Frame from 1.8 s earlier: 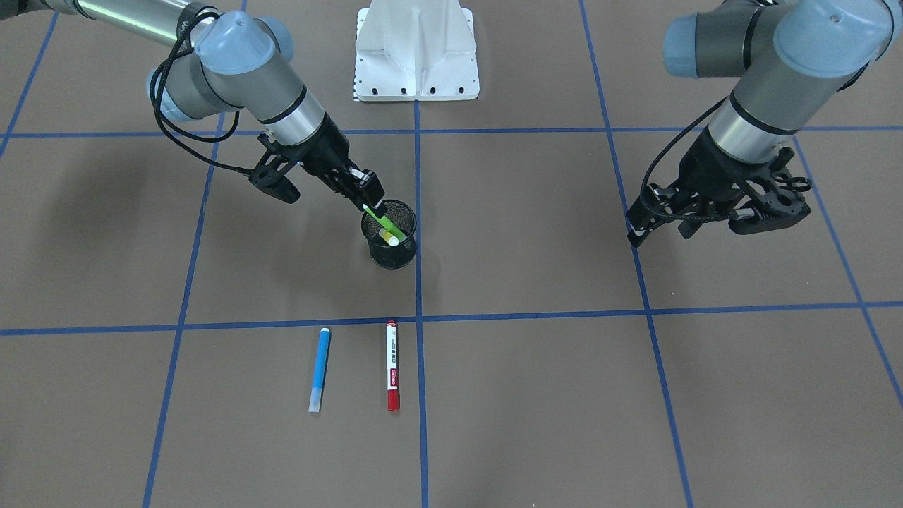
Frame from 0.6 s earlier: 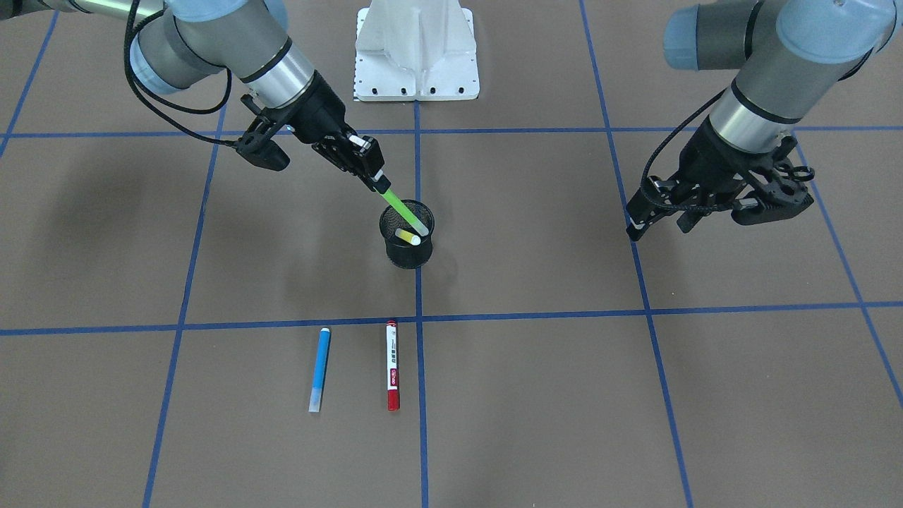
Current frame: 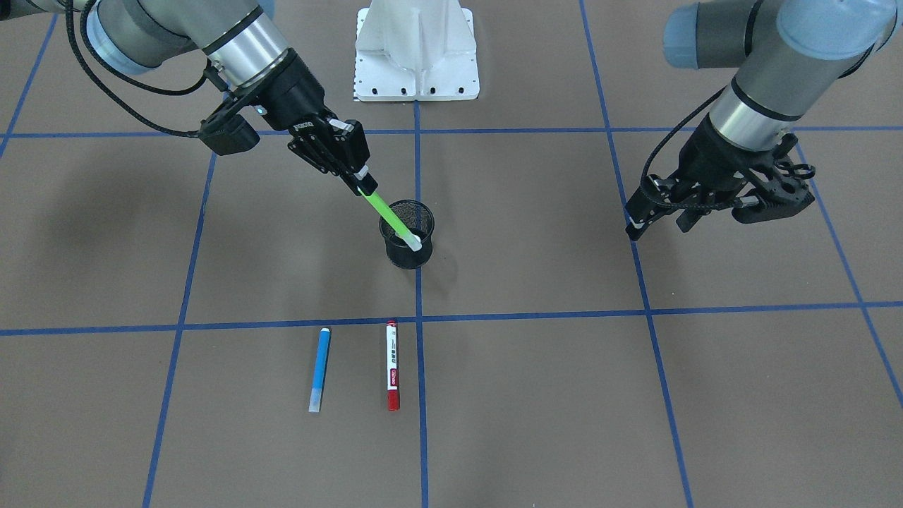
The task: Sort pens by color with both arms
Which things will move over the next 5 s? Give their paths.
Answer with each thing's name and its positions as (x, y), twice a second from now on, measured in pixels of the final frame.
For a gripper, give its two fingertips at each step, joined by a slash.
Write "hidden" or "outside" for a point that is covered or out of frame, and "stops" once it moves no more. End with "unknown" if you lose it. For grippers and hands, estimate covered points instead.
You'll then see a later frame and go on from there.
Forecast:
green marker pen: (391, 219) (420, 283) (449, 345) (456, 353) (459, 358) (455, 358) stops
robot's left gripper: (678, 229)/(631, 236) (684, 230)/(637, 238) (687, 230)/(640, 238) (685, 230)/(638, 238) (683, 228)/(637, 237) (682, 226)/(636, 235) (681, 224)/(635, 233) (680, 224)/(634, 233) (678, 224)/(632, 235) (639, 219)/(595, 233) (549, 205)/(500, 222)
robot's right gripper: (373, 193)/(366, 194) (409, 253)/(399, 255) (450, 311)/(438, 312) (459, 326)/(448, 326) (463, 327)/(453, 328) (460, 328)/(450, 330) (456, 328)/(447, 330) (463, 325)/(437, 330) (472, 298)/(417, 310) (385, 284)/(323, 299) (242, 282)/(178, 294)

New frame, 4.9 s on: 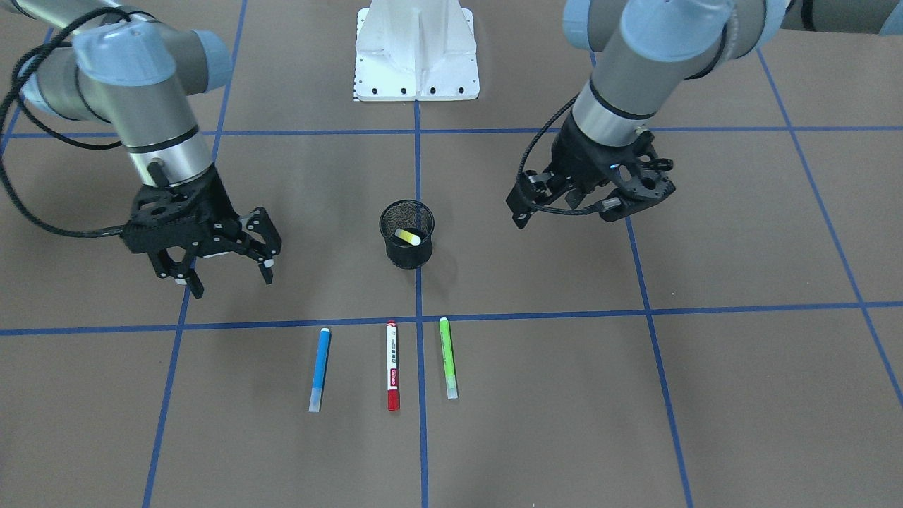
yellow marker pen: (408, 237) hidden hidden hidden hidden hidden hidden hidden hidden (413, 229) (445, 243)
robot's left gripper: (567, 206)/(519, 223) (487, 213)/(434, 230) (447, 216)/(394, 232) (436, 222)/(385, 239) (430, 226)/(383, 241) (428, 226)/(390, 238) (425, 228)/(395, 238) (422, 230)/(400, 238) (413, 231)/(404, 234) (416, 225)/(406, 227) (455, 223)/(443, 225)
robot's right gripper: (267, 281)/(204, 295) (166, 284)/(103, 294) (150, 290)/(88, 299) (126, 295)/(68, 302) (118, 296)/(62, 303) stops

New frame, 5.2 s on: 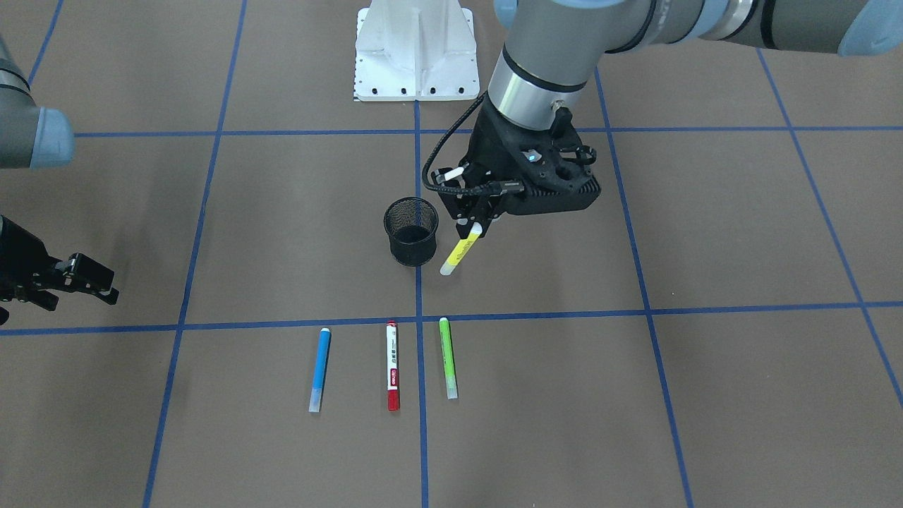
yellow marker pen: (461, 250) (484, 300) (507, 349) (520, 375) (522, 375) (529, 368) (540, 355) stops
robot's left gripper: (475, 232)/(463, 234) (495, 269)/(483, 270) (514, 336)/(504, 338) (527, 348)/(517, 350) (526, 347)/(516, 350) (526, 347)/(515, 349) (534, 335)/(491, 342) (529, 319)/(474, 324) (623, 290)/(560, 294) (788, 246)/(721, 240) (881, 217)/(816, 208)
robot's right gripper: (114, 299)/(58, 305) (108, 303)/(49, 309) (101, 309)/(41, 314) (100, 309)/(39, 314) (100, 309)/(39, 313) (100, 310)/(39, 314) (100, 311)/(39, 314) (101, 311)/(40, 316) (54, 325)/outside outside outside

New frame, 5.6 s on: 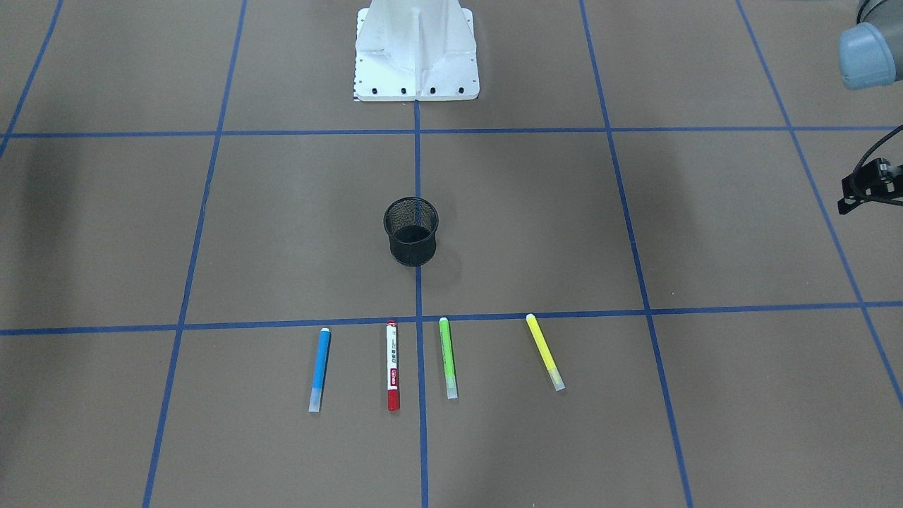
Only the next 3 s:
robot's left gripper: outside/(842, 209) outside/(856, 212) outside/(887, 211) outside/(897, 210) outside/(898, 205) stops

